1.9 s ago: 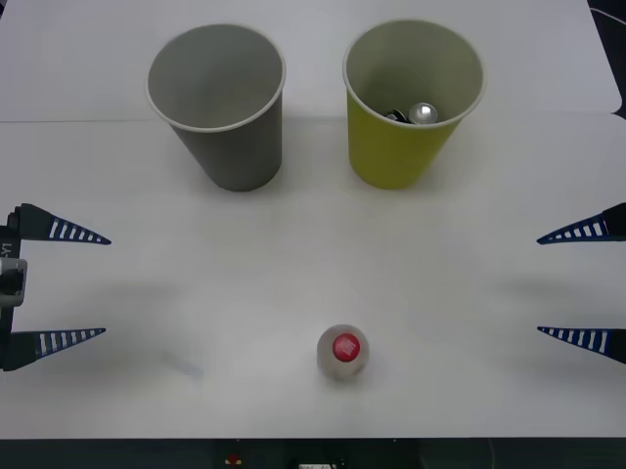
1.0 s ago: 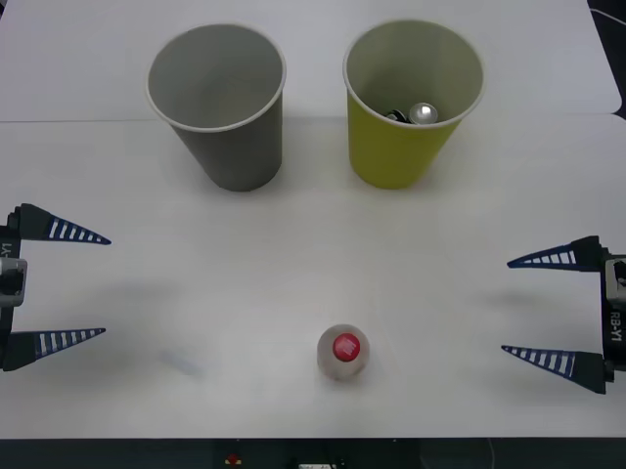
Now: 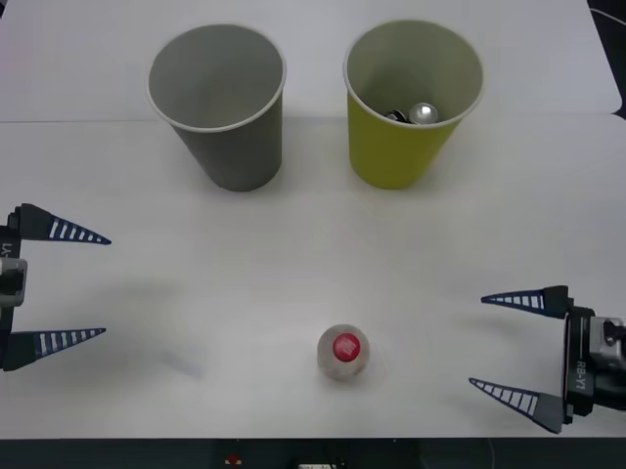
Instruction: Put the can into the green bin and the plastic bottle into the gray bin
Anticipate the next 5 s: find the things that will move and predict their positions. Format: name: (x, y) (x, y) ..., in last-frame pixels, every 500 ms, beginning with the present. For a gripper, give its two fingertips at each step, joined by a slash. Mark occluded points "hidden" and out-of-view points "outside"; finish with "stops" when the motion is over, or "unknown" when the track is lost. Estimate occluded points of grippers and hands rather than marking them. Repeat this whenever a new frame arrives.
clear plastic bottle with red cap: (343, 353) (343, 353) (343, 353) (343, 353) (343, 353) (338, 346) (344, 338) (394, 326) (443, 314) (461, 294) (436, 251)
robot's right gripper: (475, 377)/(485, 303) (434, 390)/(447, 316) (387, 395)/(402, 322) (344, 388)/(362, 318) (309, 378)/(331, 310) (312, 348)/(318, 331) (322, 342)/(328, 327) (373, 332)/(376, 316) (420, 319)/(424, 302) (436, 297)/(441, 280) (405, 250)/(414, 233)

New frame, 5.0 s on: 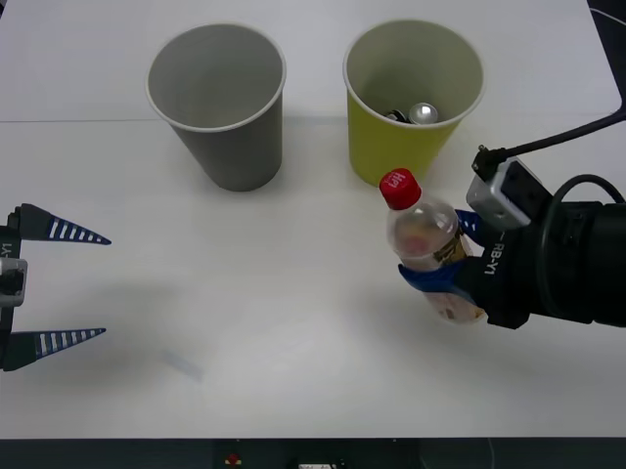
clear plastic bottle with red cap: (436, 251) (409, 183) (373, 113) (324, 51) (278, 20) (239, 13) (201, 7) (193, 23) (199, 63) (219, 85) (236, 104)
robot's right gripper: (405, 250)/(414, 233) (378, 185)/(388, 167) (345, 118)/(354, 100) (288, 35)/(299, 20) (245, 2)/outside outside outside (164, 6)/outside (151, 19)/outside (142, 26)/outside (135, 3)/outside

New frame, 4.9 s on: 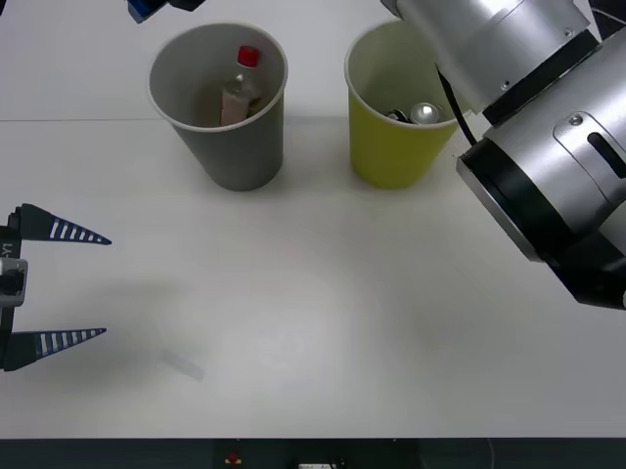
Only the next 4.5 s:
clear plastic bottle with red cap: (237, 105) (232, 104) (231, 120) stops
robot's right gripper: (134, 5)/outside (150, 6)/outside (207, 76)/(261, 9) (274, 135)/(322, 66) (339, 186)/(387, 118) (394, 228)/(436, 161) (429, 263)/(459, 195) (479, 301)/(497, 230) (503, 317)/(518, 246) (527, 321)/(538, 248)

